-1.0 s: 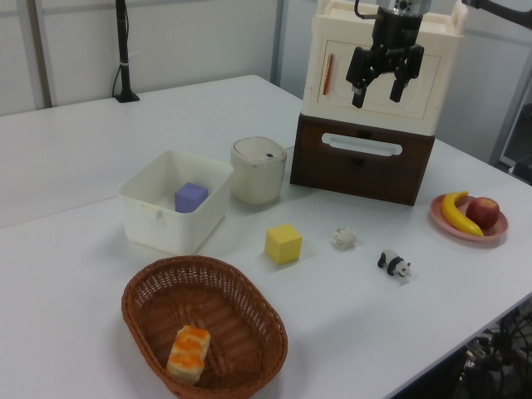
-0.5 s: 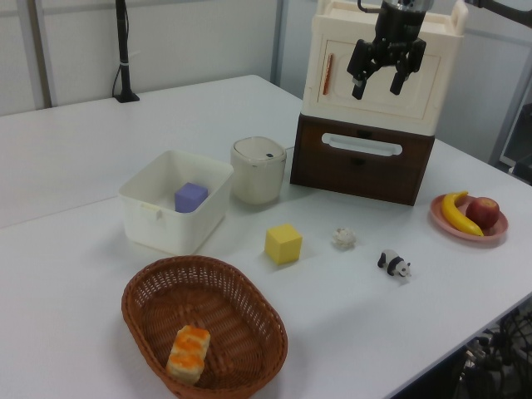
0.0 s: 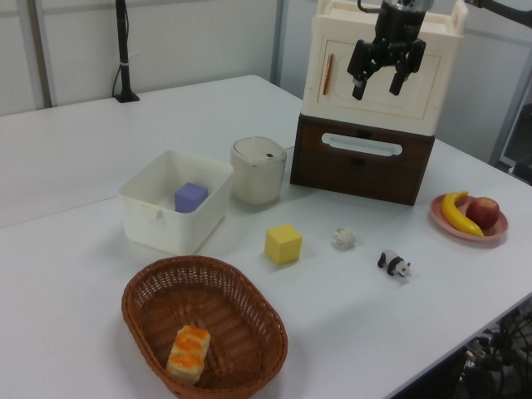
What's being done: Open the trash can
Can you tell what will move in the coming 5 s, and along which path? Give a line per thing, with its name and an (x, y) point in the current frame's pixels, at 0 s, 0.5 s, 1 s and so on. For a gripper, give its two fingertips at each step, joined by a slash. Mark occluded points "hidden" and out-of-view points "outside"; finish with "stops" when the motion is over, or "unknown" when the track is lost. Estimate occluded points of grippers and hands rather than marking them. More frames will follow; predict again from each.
gripper: (393, 94)/(358, 98) (355, 97)/(352, 97) (307, 110)/(307, 110) (281, 134)/(281, 134) (278, 137)/(278, 137) (276, 141)/(276, 141) (278, 149)/(278, 149) (277, 150)/(277, 150) (275, 154)/(274, 154) stops

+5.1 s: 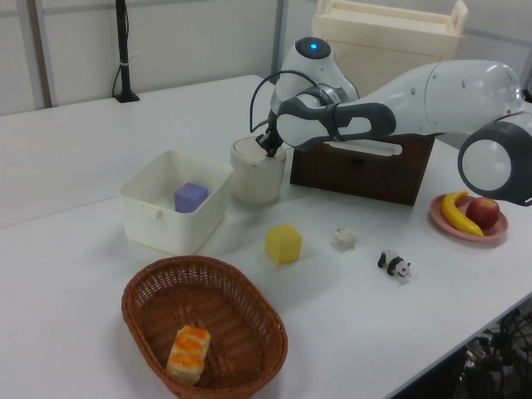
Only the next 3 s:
cream trash can lid: (258, 150) (258, 149) (249, 124) stops
gripper: (271, 153)/(271, 153) (271, 153)/(271, 153) (272, 124)/(269, 124) (315, 128)/(290, 138) (358, 116)/(325, 125) stops

